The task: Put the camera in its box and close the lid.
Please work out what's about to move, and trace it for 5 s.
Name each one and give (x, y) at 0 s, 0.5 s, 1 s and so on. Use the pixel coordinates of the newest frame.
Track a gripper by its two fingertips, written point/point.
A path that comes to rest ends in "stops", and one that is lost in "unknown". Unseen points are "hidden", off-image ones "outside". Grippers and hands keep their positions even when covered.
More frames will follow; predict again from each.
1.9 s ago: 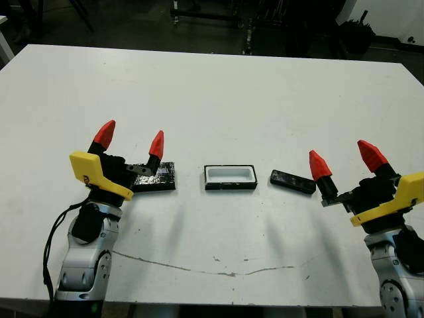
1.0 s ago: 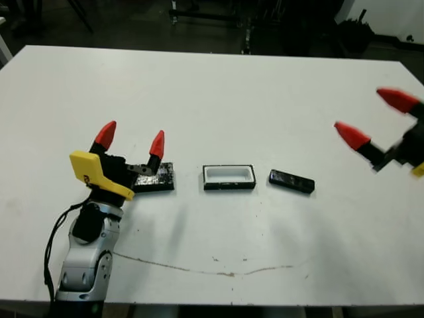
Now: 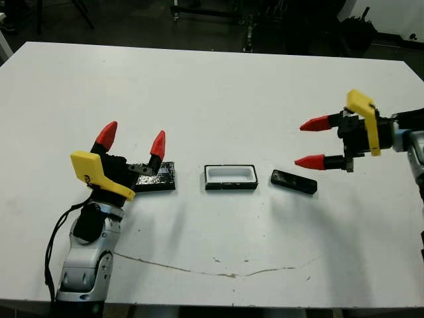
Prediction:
small black camera: (293, 182) (293, 182) (293, 182) (293, 182) (293, 182) (294, 180) (295, 178) (291, 173) (266, 154) (242, 135) (231, 147)
right gripper: (294, 162)/(299, 129) (287, 172)/(288, 136) (286, 181)/(286, 146) (285, 190)/(284, 156) (284, 199)/(282, 166) (283, 193)/(283, 167) (283, 187)/(284, 167) (277, 178)/(279, 164) (253, 159)/(256, 143) (229, 139)/(232, 123) (218, 152)/(221, 136)

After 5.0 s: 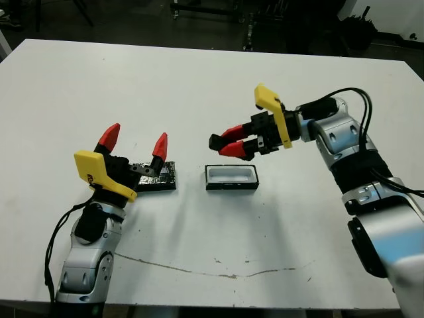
small black camera: (231, 147) (229, 159) (227, 161) (228, 165) (231, 169) (235, 171) (237, 170) (235, 172) (231, 174) stops
right gripper: (218, 152)/(221, 136) (216, 164)/(219, 148) (215, 166)/(218, 151) (216, 169)/(218, 155) (218, 174)/(220, 160) (223, 177)/(224, 162) (225, 177)/(227, 161) (230, 178)/(231, 160) (237, 180)/(237, 160) (242, 170)/(242, 136) (256, 119)/(279, 89)

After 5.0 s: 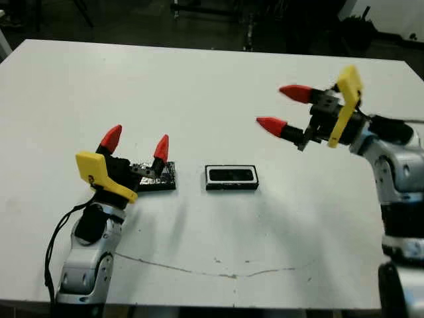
glossy black box lid: (146, 177) (146, 177) (146, 177) (146, 177) (146, 177) (146, 177) (146, 177) (146, 177) (146, 177) (148, 175) (151, 166)
left gripper: (121, 125)/(167, 134) (114, 104)/(158, 131) (131, 98)/(153, 141) (156, 125)/(156, 168) (160, 136)/(158, 176) (160, 149)/(155, 189) (156, 155)/(153, 193) (152, 157)/(151, 192) (148, 158)/(148, 190) (148, 161)/(150, 185) (147, 154)/(155, 176)
right gripper: (256, 119)/(279, 89) (290, 148)/(312, 135) (308, 163)/(317, 159) (314, 160)/(318, 157) stops

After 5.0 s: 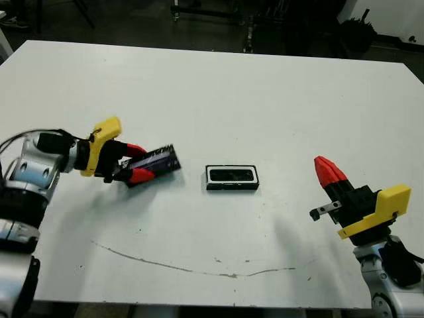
glossy black box lid: (151, 166) (178, 158) (198, 156) (208, 162) (216, 167) (219, 170) (221, 171) (223, 172) (225, 173) (229, 173) (232, 174)
left gripper: (147, 154)/(155, 176) (172, 147)/(182, 168) (192, 146)/(202, 165) (203, 150)/(212, 171) (212, 155)/(219, 176) (217, 158)/(222, 180) (220, 159)/(224, 181) (222, 159)/(226, 182) (223, 160)/(228, 183) (225, 160)/(231, 183) (228, 160)/(235, 184)

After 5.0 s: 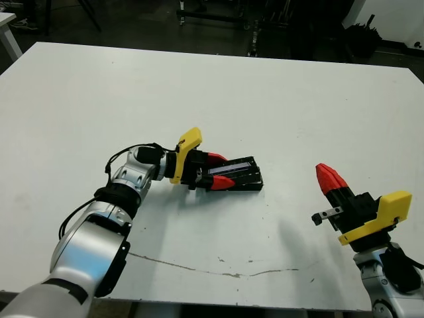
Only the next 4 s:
glossy black box lid: (232, 174) (239, 175) (241, 176) (241, 178) (241, 178) (236, 177) (231, 176) stops
left gripper: (228, 160)/(235, 184) (235, 162)/(242, 186) (237, 162)/(246, 190) (239, 163)/(250, 193) (238, 162)/(252, 193) (236, 158)/(250, 186) (198, 125)/(213, 156) (154, 99)/(178, 124) (132, 106)/(164, 117)
right gripper: (316, 166)/(321, 163) (320, 165)/(324, 162) (320, 165)/(325, 162) (321, 166)/(326, 163) (320, 166)/(325, 164) (322, 166)/(326, 163) (322, 164)/(326, 161) (321, 162)/(326, 159) (320, 156)/(325, 153)

